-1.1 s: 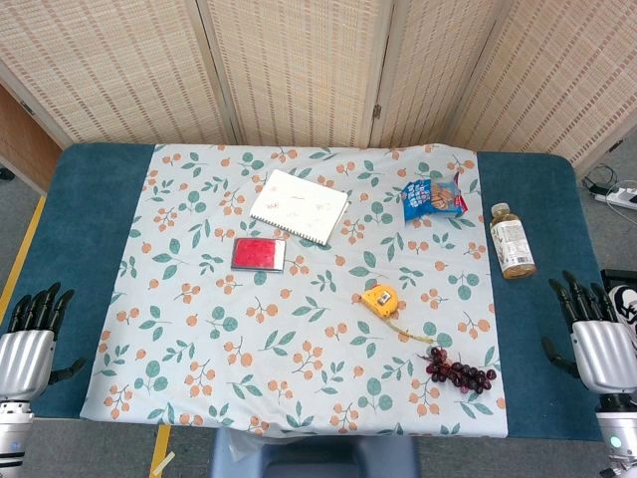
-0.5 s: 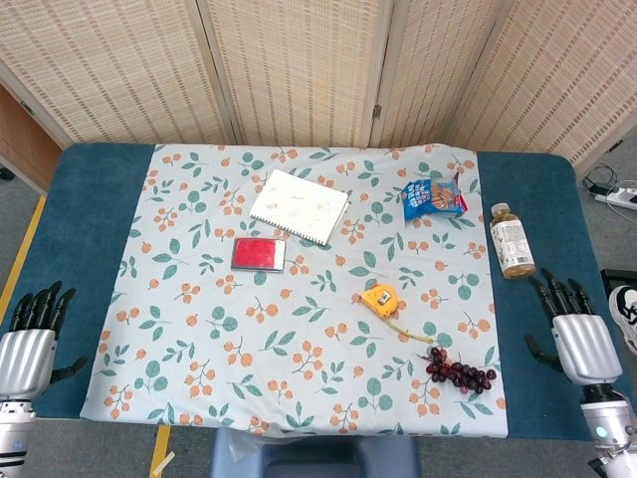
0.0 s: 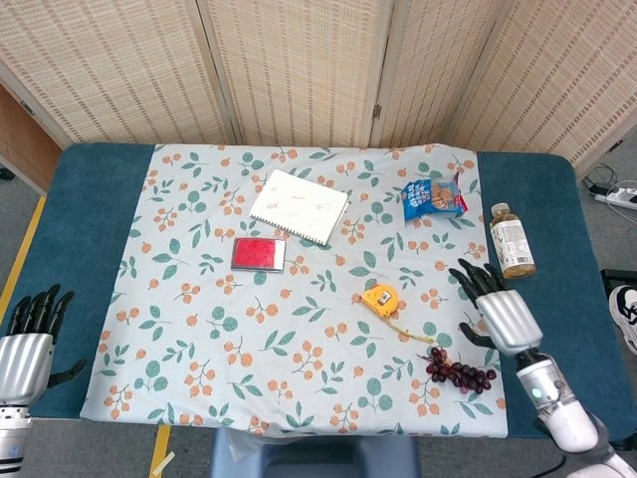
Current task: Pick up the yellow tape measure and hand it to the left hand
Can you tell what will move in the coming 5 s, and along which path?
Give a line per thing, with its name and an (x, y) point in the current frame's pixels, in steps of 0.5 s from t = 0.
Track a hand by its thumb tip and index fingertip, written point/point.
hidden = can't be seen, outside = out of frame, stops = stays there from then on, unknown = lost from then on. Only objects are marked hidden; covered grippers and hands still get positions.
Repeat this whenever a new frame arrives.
yellow tape measure: (380, 300) (380, 300) (379, 300) (381, 298) (387, 299) (386, 299) (385, 297) (376, 291) (323, 281) (286, 280) (276, 282)
left robot hand: (85, 361)/(73, 293) (86, 363)/(75, 294) (87, 361)/(77, 292) (88, 360)/(77, 292) (94, 358)/(82, 291) (94, 361)/(82, 293) (96, 361)/(84, 292) (117, 340)/(105, 270) (186, 310)/(179, 236) (255, 310)/(262, 237) (273, 303)/(283, 234)
right robot hand: (461, 325)/(450, 270) (392, 333)/(375, 271) (375, 319)/(361, 259) (381, 315)/(369, 256) (392, 314)/(378, 256) (386, 315)/(374, 271) (385, 312)/(376, 279) (373, 308)/(366, 273) (321, 298)/(320, 262) (283, 297)/(283, 259) (272, 300)/(273, 261)

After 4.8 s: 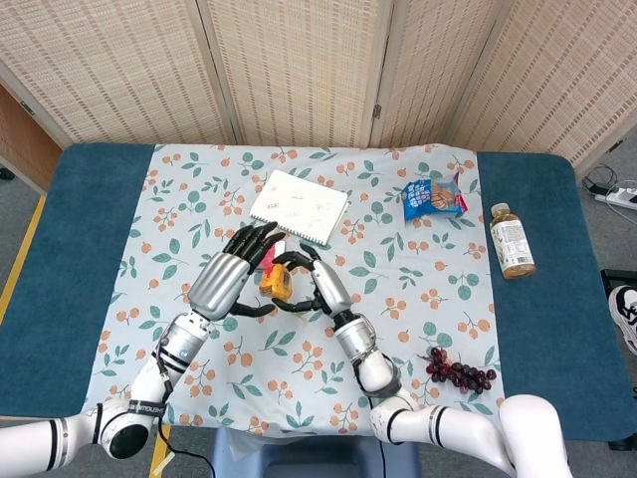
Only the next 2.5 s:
yellow tape measure: (276, 282) (276, 283) (277, 284) (281, 279) (285, 277) (296, 275)
left robot hand: (274, 306)/(284, 235) (273, 299)/(282, 231) (271, 294)/(279, 233) (266, 284)/(278, 243) (264, 280)/(270, 265) (255, 273)/(260, 268)
right robot hand: (273, 300)/(274, 261) (272, 300)/(273, 262) (273, 300)/(274, 263) (277, 296)/(279, 259) (281, 293)/(283, 256) (292, 291)/(294, 254)

